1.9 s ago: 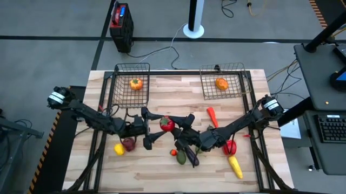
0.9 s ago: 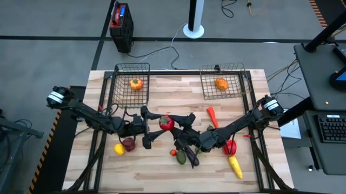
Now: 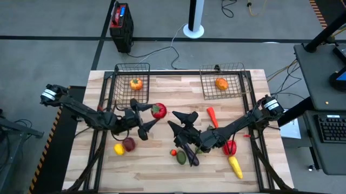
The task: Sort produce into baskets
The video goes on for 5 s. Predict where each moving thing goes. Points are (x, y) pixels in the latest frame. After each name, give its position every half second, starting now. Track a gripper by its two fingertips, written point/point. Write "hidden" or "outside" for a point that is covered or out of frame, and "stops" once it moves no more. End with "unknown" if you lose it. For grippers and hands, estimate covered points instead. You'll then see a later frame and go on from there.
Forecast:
red tomato: (158, 111) (140, 92) (132, 86) (133, 88) (133, 90) (136, 90) (135, 90) (135, 91) stops
robot's left gripper: (155, 105)/(159, 117) (135, 87)/(143, 96) (128, 84)/(137, 90) (130, 85)/(137, 91) (131, 85)/(135, 94) (135, 85)/(138, 94) (134, 86)/(140, 93) (133, 87)/(139, 93) (132, 87)/(138, 94) (132, 90)/(137, 96) (131, 91)/(137, 97)
robot's right gripper: (168, 121)/(173, 112) (168, 115)/(173, 107) (168, 113)/(173, 104) stops

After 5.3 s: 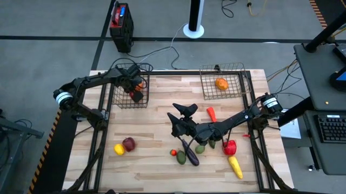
green lime: (200, 149) (200, 149) (200, 149) (200, 149) (200, 149) (200, 149) hidden hidden hidden hidden (181, 131)
robot's left gripper: (132, 90)/(138, 97) (132, 89)/(138, 96) (130, 86)/(136, 94) (137, 94)/(143, 104) (141, 103)/(148, 114) (142, 103)/(149, 115) stops
robot's right gripper: (168, 113)/(173, 104) (168, 113)/(173, 104) (168, 112)/(174, 104) (167, 113)/(174, 103) (164, 130)/(167, 119) (203, 142)/(205, 131) (202, 153)/(200, 142) (203, 154)/(200, 143) (202, 154)/(200, 144) (202, 150)/(200, 143) (193, 138)/(192, 130)

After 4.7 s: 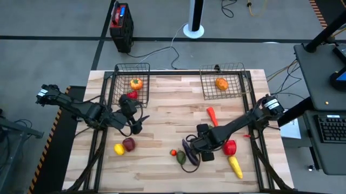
green lime: hidden (181, 131) (173, 130) (164, 129) (161, 128) (161, 128) (156, 118) (148, 101) hidden hidden hidden
robot's left gripper: (143, 103)/(149, 115) (149, 107)/(153, 120) (156, 119)/(156, 134) (160, 121)/(160, 136) (162, 123)/(162, 137) (162, 124)/(162, 132) (162, 122)/(162, 130) (148, 97)/(152, 103) (130, 80)/(134, 84) (121, 77)/(126, 80) (122, 77)/(126, 81)
robot's right gripper: (201, 147)/(200, 140) (183, 135)/(182, 127) (164, 132)/(164, 123) (161, 132)/(161, 124) (161, 132)/(161, 124) (161, 132)/(161, 124) (161, 134)/(161, 121) (167, 123)/(170, 109) stops

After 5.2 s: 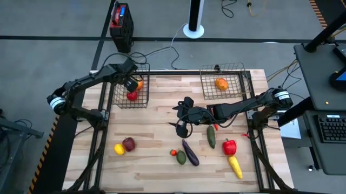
orange carrot: (213, 117) (213, 117) (213, 117) (213, 117) (213, 117) (213, 117) (213, 117) (213, 118) (208, 115) (193, 100) (206, 86)
robot's left gripper: (122, 77)/(127, 81) (122, 76)/(128, 81) (126, 77)/(132, 83) (138, 88)/(143, 96) (142, 102)/(147, 110) (142, 108)/(146, 118) stops
robot's right gripper: (169, 123)/(172, 109) (169, 123)/(173, 109) (172, 123)/(176, 110) (186, 125)/(192, 114) (203, 126)/(211, 117) (210, 120)/(218, 113) (208, 121)/(216, 115) (209, 120)/(214, 117) (206, 117)/(208, 116) (188, 105)/(190, 102) (209, 80)/(212, 78)

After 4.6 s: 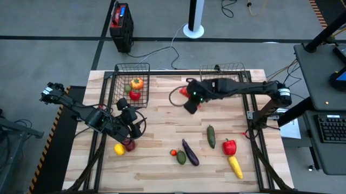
orange carrot: (190, 97) (209, 84) (217, 79) (216, 81) (215, 82) (215, 84) stops
robot's left gripper: (142, 108)/(146, 117) (142, 108)/(146, 117) (142, 108)/(146, 117) (142, 108)/(146, 117) (142, 108)/(146, 117) (142, 108)/(146, 117) (142, 108)/(146, 117) (142, 109)/(146, 118) (147, 114)/(151, 123) stops
robot's right gripper: (190, 99)/(192, 96) (213, 78)/(215, 76) (214, 80)/(217, 78) (214, 82)/(216, 80) (215, 83)/(218, 81) (215, 82)/(218, 80) (214, 83)/(218, 80) (214, 80)/(219, 77) (201, 86)/(206, 82) (195, 113)/(199, 107) (211, 132)/(217, 125)

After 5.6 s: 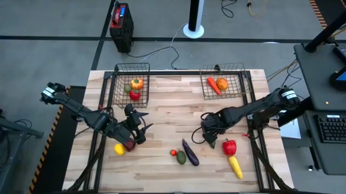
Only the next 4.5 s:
dark green cucumber: (211, 137) (211, 137) (211, 137) (211, 136) (205, 134) (190, 112) (209, 80) (229, 76) (231, 77) (231, 79)
robot's right gripper: (212, 136)/(220, 130) (209, 139)/(216, 133) (207, 140)/(214, 134) (208, 139)/(212, 135) (202, 137)/(204, 134) (187, 116)/(189, 113) (209, 83)/(212, 80) (232, 77)/(236, 76) (236, 76)/(240, 74) (235, 76)/(241, 74)

